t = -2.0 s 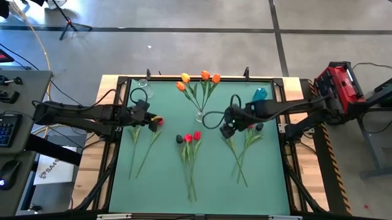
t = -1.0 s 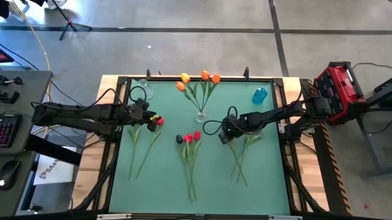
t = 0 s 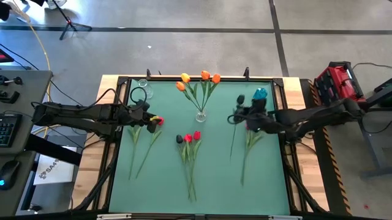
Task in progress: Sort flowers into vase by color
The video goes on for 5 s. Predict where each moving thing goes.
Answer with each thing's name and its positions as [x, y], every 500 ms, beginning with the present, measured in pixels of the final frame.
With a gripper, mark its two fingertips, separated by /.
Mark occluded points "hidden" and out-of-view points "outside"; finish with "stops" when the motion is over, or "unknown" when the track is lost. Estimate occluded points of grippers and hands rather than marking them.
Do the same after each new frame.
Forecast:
black tulip: [236, 126] [256, 95] [276, 72] [273, 73] [271, 74] [271, 77] [272, 80] [268, 83] [265, 87] [263, 92] [262, 93]
blue glass vase: [260, 96] [260, 96] [260, 96] [260, 96] [260, 96] [261, 102] [263, 111] [260, 112] stops
robot's right gripper: [238, 106]/[238, 106] [266, 77]/[266, 77] [283, 57]/[283, 57] [284, 50]/[284, 50] [279, 57]/[279, 57] [267, 70]/[267, 70] [276, 65]/[276, 65] [271, 72]/[271, 72] [263, 78]/[264, 78] [259, 90]/[267, 89] [261, 101]/[270, 99]

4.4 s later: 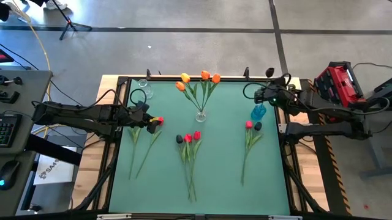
black tulip: [250, 151] [250, 151] [250, 151] [250, 151] [250, 151] [250, 151] [253, 148] [256, 134] [257, 116] [263, 95] [267, 89]
robot's right gripper: [261, 88]/[269, 86] [260, 99]/[269, 97] [255, 113]/[263, 111] [256, 125]/[265, 124] [253, 134]/[258, 134] [253, 133]/[258, 133] [256, 133]/[257, 133] [248, 124]/[248, 124] [257, 97]/[257, 97] [270, 75]/[270, 75] [275, 70]/[275, 70]

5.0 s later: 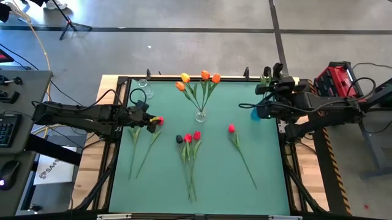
black tulip: [267, 89] [266, 90] [263, 93] stops
black tulip: [134, 145] [134, 145] [134, 145] [134, 145] [134, 145] [134, 145] [134, 145] [134, 145] [135, 145] [146, 144] [158, 142]
robot's left gripper: [156, 118]/[161, 121] [156, 117]/[161, 120] [156, 117]/[161, 120] [156, 117]/[161, 120] [156, 118]/[161, 121] [157, 119]/[161, 122] [148, 128]/[152, 130] [138, 124]/[143, 125] [136, 125]/[140, 126] [143, 125]/[144, 126] [158, 125]/[158, 125]
robot's right gripper: [275, 70]/[275, 70] [274, 71]/[274, 71] [269, 76]/[269, 76] [261, 85]/[265, 84] [266, 87]/[272, 87] [269, 87]/[274, 88] [248, 99]/[252, 95] [238, 106]/[241, 102] [237, 108]/[240, 104] [237, 108]/[240, 104] [238, 110]/[242, 107]

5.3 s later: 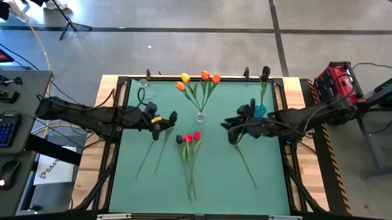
black tulip: [166, 141] [177, 136] [188, 131] [199, 126] [215, 119] [250, 102] [268, 93] stops
robot's left gripper: [175, 124]/[175, 124] [188, 119]/[188, 119] [202, 114]/[202, 114] [203, 112]/[203, 112] [202, 111]/[202, 113] [193, 109]/[193, 113] [181, 105]/[182, 107] [181, 103]/[182, 105] [181, 103]/[182, 105] [180, 107]/[182, 109] [180, 106]/[181, 109]
robot's right gripper: [222, 123]/[225, 120] [199, 133]/[201, 129] [196, 132]/[199, 124] [197, 124]/[198, 121] [206, 119]/[206, 119] [258, 90]/[258, 90] [274, 84]/[274, 84] [274, 85]/[274, 85] [273, 86]/[273, 86] [276, 82]/[276, 82] [272, 86]/[272, 86]

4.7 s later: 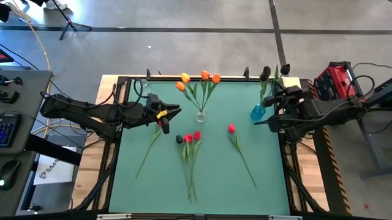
black tulip: [273, 88] [268, 95] [267, 97] [262, 101] [258, 104] stops
black tulip: [185, 166] [185, 166] [185, 166] [185, 166] [185, 166] [185, 166] [185, 166] [186, 164] [182, 156] [191, 142] [208, 126]
robot's left gripper: [180, 107]/[181, 109] [178, 107]/[180, 109] [174, 111]/[176, 115] [170, 127]/[172, 130] [169, 131]/[171, 135] [172, 139]/[175, 141] [178, 144]/[182, 145] [182, 146]/[185, 146] [185, 141]/[185, 141] [196, 125]/[196, 125] [210, 115]/[210, 115]
robot's right gripper: [276, 82]/[276, 82] [270, 90]/[270, 90] [266, 95]/[274, 93] [273, 85]/[281, 84] [262, 100]/[271, 99] [262, 113]/[269, 113] [263, 118]/[270, 118] [263, 119]/[270, 119] [254, 126]/[261, 124] [233, 135]/[236, 131] [211, 129]/[214, 122]

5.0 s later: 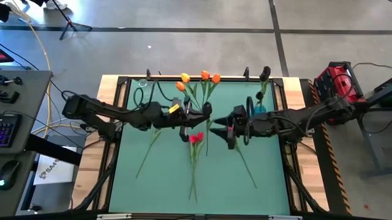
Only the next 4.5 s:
black tulip: [208, 126] [211, 125] [211, 125] [211, 124] [216, 119] [242, 104] [260, 97] [274, 87] [277, 84] [274, 87]
robot's left gripper: [210, 115]/[210, 115] [214, 115]/[214, 115] [214, 114]/[214, 114] [214, 113]/[214, 114] [212, 108]/[213, 112] [202, 106]/[202, 110] [188, 100]/[189, 104] [183, 100]/[185, 103] [179, 103]/[181, 106] [176, 108]/[178, 110]
robot's right gripper: [211, 129]/[214, 122] [211, 121]/[214, 116] [210, 121]/[212, 118] [211, 119]/[212, 119] [214, 115]/[214, 115] [246, 100]/[246, 100] [264, 95]/[264, 95] [279, 81]/[279, 81] stops

